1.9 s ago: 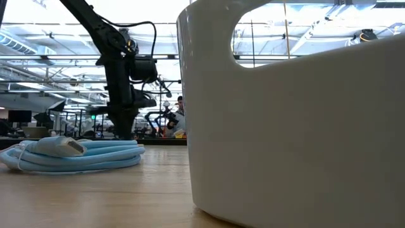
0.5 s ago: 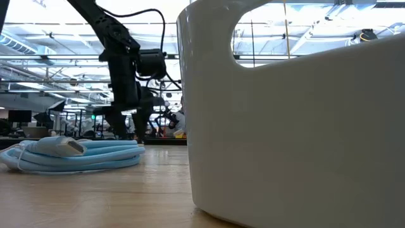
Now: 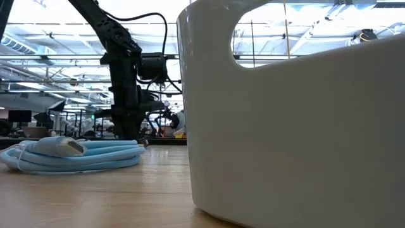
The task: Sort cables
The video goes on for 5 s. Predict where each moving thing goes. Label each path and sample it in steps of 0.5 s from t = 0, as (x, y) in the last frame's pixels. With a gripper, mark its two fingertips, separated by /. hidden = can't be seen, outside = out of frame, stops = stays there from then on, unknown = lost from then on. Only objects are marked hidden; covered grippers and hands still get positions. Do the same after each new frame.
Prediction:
white plastic basket: (296, 122) (296, 122) (296, 122) (296, 122) (296, 122) (296, 122) (296, 122) (297, 122) (297, 122) (298, 122) (308, 122)
black bundled cable: (132, 144) (138, 106) (153, 84) hidden hidden (267, 25) (275, 21) (278, 29) (282, 41) (286, 52) (339, 11)
black bundled cable: hidden (116, 119) hidden hidden (146, 149) stops
robot's left gripper: (134, 143)/(136, 143) (144, 104)/(145, 104) (152, 85)/(153, 84) (169, 10)/(169, 9) outside (214, 27)/(215, 24) (246, 8)/(247, 5) outside outside (247, 71)/(247, 69) (299, 4)/(299, 2)
robot's right gripper: outside outside outside outside/(269, 2) (257, 8)/(261, 12) (256, 8)/(260, 12) (249, 5)/(254, 10) stops

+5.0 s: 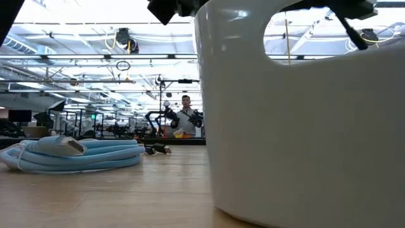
black bundled cable: (146, 149) (146, 149) (146, 149) (146, 149) (146, 149) (146, 149) (146, 149) (146, 149) (140, 149) (142, 149) (145, 104)
robot's left gripper: (299, 4)/(299, 2) (297, 7)/outside (262, 56)/(273, 3) (182, 64)/(184, 55) (138, 45)/(140, 33) (135, 19)/(139, 7) outside outside outside outside outside
robot's right gripper: (250, 2)/(255, 7) (250, 2)/(255, 7) (250, 3)/(255, 7) (250, 1)/(254, 7) (241, 34)/(245, 42) (173, 75)/(180, 82) (166, 115)/(174, 118) (154, 126)/(163, 131) (143, 145)/(153, 151) (147, 151)/(150, 153) (156, 97)/(158, 99)

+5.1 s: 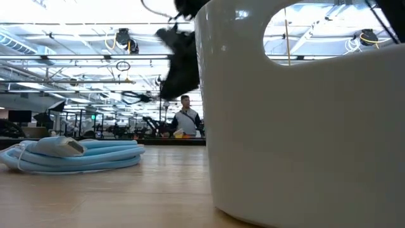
black bundled cable: (146, 98) (201, 44) hidden (389, 11) (347, 38) (318, 63) (307, 65) hidden hidden hidden hidden
robot's left gripper: outside outside outside (120, 9)/outside (148, 9)/outside (149, 0)/outside outside outside (133, 38)/(140, 29) (159, 59)/(163, 52) (159, 51)/(163, 43)
robot's right gripper: (163, 90)/(166, 92) (248, 25)/(248, 28) outside outside (369, 31)/(356, 36) (342, 65)/(330, 68) (342, 62)/(324, 67) (337, 52)/(300, 63) (273, 12)/(274, 17) (312, 84)/(313, 81) (359, 127)/(360, 130)

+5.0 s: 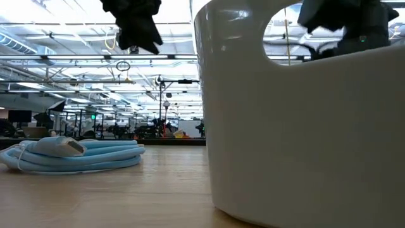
robot's left gripper: (159, 51)/(162, 43) (160, 49)/(163, 41) (160, 49)/(163, 40) (160, 48)/(163, 39) (161, 43)/(162, 37) (149, 43)/(150, 42) outside outside (208, 7)/outside (193, 37)/(198, 17) (200, 19)/outside
robot's right gripper: (357, 124)/(358, 127) (358, 136)/(358, 138) (354, 159)/(354, 158) (337, 150)/(338, 150) (260, 57)/(261, 60) outside outside (224, 8)/(226, 11) (224, 6)/(225, 9) (223, 3)/(224, 6) (220, 1)/(221, 4)

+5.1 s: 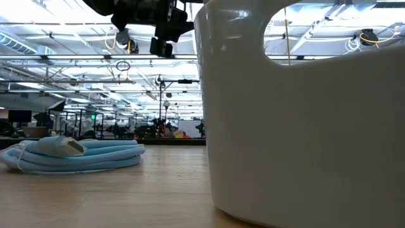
white coiled cable: (232, 28) (232, 28) (231, 28) (230, 28) (229, 28) (174, 25) (81, 16) hidden hidden hidden hidden
robot's left gripper: (199, 21)/outside (195, 31)/(200, 7) (202, 18)/outside (210, 18)/outside outside (169, 2)/outside outside outside outside outside outside
robot's right gripper: (220, 1)/(221, 4) (222, 4)/(224, 7) (221, 3)/(222, 6) (217, 2)/(218, 5) outside outside outside outside outside outside outside

